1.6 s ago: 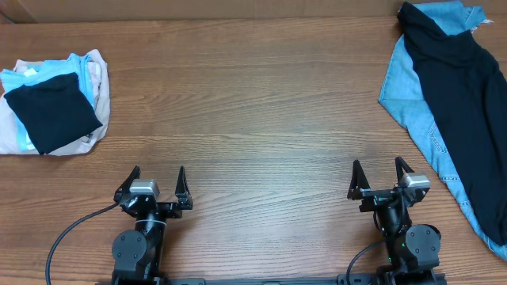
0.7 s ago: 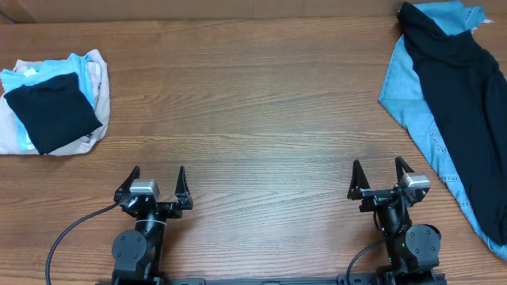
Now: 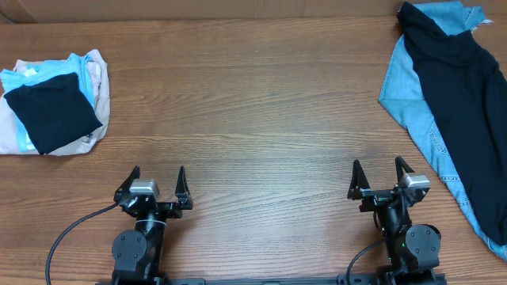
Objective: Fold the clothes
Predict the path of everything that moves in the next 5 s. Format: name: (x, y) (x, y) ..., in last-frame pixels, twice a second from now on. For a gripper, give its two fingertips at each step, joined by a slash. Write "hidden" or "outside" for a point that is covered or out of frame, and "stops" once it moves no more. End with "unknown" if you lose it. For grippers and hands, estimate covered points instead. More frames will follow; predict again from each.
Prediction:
black T-shirt: (466, 109) (466, 109) (466, 109) (466, 109) (466, 109) (466, 109) (466, 109) (462, 102) (439, 96) (378, 116) (360, 124)
robot's left gripper: (138, 168)/(180, 166) (140, 168)/(181, 166) (128, 163)/(172, 161) (128, 145)/(174, 139) (129, 139)/(175, 133) stops
robot's right gripper: (356, 162)/(396, 159) (356, 161)/(396, 158) (368, 142)/(411, 143) (360, 104)/(404, 107) (475, 89)/outside (478, 109)/outside (477, 123)/(498, 135) (500, 126)/(500, 126) (415, 89)/(415, 89) (281, 137)/(294, 129) (351, 105)/(376, 107)

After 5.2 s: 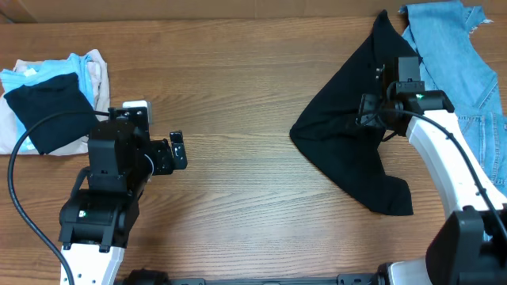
black T-shirt: (358, 123) (352, 120) (345, 116) (336, 115) (336, 115) (336, 115) (334, 105) (283, 86) (250, 78) stops
robot's left gripper: (133, 137)/(178, 132) (133, 137)/(178, 132) (133, 137)/(178, 132) (143, 121)/(188, 123) (216, 89)/(250, 108) (254, 110)/(272, 125) (248, 86)/(248, 86) (111, 58)/(149, 50) (194, 99)/(229, 93) (248, 130)/(284, 126) (249, 146)/(250, 146)
robot's right gripper: (362, 114)/(386, 118) (352, 123)/(352, 123) (244, 110)/(262, 98) (308, 88)/(339, 84) (392, 92)/(425, 103) (395, 93)/(428, 105) stops

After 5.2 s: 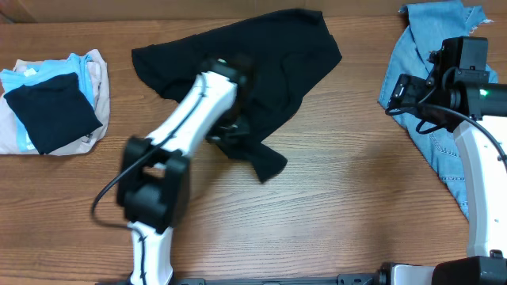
black T-shirt: (249, 78) (233, 82) (221, 89) (219, 91) (224, 93) (233, 102) (237, 105) (234, 101) stops
robot's left gripper: (225, 144)/(225, 144) (153, 143)/(153, 143) (145, 172)/(145, 172) (141, 179)/(141, 179) (141, 177)/(142, 177) (140, 173)/(140, 173) (143, 155)/(143, 155) (112, 158)/(116, 156) (100, 180)/(137, 162) (128, 179)/(147, 167) (136, 170)/(136, 170)
robot's right gripper: (392, 97)/(426, 108) (353, 91)/(382, 95) (293, 86)/(318, 83) (276, 89)/(299, 84) (301, 93)/(303, 93) (354, 136)/(368, 136) (348, 130)/(368, 131) (347, 132)/(368, 133) (347, 132)/(368, 133) (347, 132)/(368, 133) (341, 142)/(364, 143)

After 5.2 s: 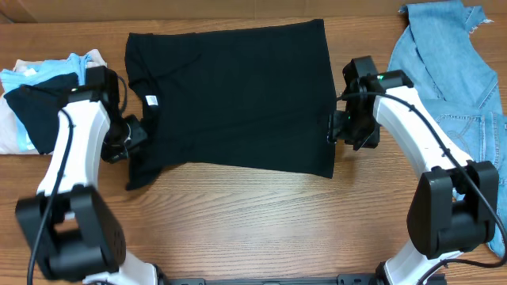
black T-shirt: (230, 101) (229, 101) (229, 101) (233, 86) (237, 77) (240, 84) (242, 90) (237, 54) (234, 16) (246, 51) (258, 87)
robot's left gripper: (131, 152)/(131, 152) (130, 149)/(130, 149) (130, 149)/(130, 149) (133, 149)/(133, 148) (116, 84)/(116, 84) (49, 42)/(49, 42) (60, 28)/(60, 28) outside outside (166, 119)/(166, 119) (165, 152)/(166, 152)
robot's right gripper: (330, 144)/(354, 147) (322, 169)/(344, 170) (316, 174)/(316, 174) (345, 147)/(345, 147) (390, 89)/(390, 89) (482, 17)/(482, 17) (441, 7)/(441, 7) outside (408, 7)/(408, 7) (387, 105)/(387, 105) (382, 145)/(382, 145)

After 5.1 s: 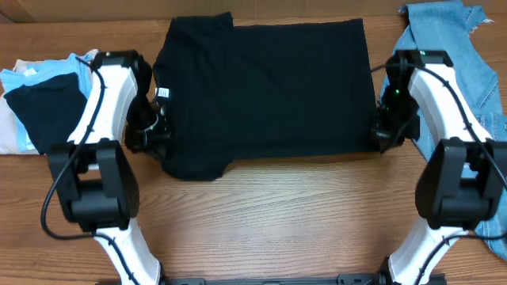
black T-shirt: (260, 94) (256, 102) (254, 101) (254, 97) (254, 97) (254, 97) (254, 97) (254, 97) (253, 97) (249, 101) (250, 115)
robot's left gripper: (165, 160)/(165, 160) (159, 192)/(159, 192) (160, 139)/(160, 139) (166, 131)/(166, 131) (165, 121)/(166, 121) (160, 121)/(167, 117) (158, 142)/(174, 134) (165, 146)/(181, 138) (164, 147)/(178, 141) (157, 153)/(171, 145) (152, 170)/(166, 164)
robot's right gripper: (383, 152)/(383, 152) (383, 171)/(383, 171) (378, 136)/(378, 136) (377, 122)/(378, 122) (376, 122)/(379, 122) (367, 107)/(385, 112) (364, 117)/(384, 122) (364, 123)/(384, 129) (363, 127)/(383, 133) (360, 146)/(377, 151) (369, 169)/(369, 169)

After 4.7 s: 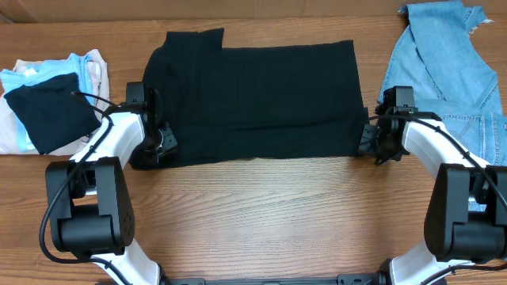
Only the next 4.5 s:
black T-shirt: (246, 103) (252, 123) (252, 133) stops
robot's left gripper: (155, 156)/(170, 149) (149, 183)/(163, 177) (143, 193)/(158, 188) (126, 168)/(148, 157) (121, 94)/(152, 85) (141, 61)/(166, 56) (157, 75)/(173, 71) (167, 76)/(168, 75) stops
robot's right gripper: (367, 150)/(368, 151) (372, 183)/(372, 183) (374, 190)/(375, 190) (378, 153)/(398, 161) (380, 106)/(410, 114) (379, 110)/(410, 116) (379, 110)/(410, 117) (375, 104)/(402, 109) (359, 64)/(385, 67) (350, 74)/(371, 76)

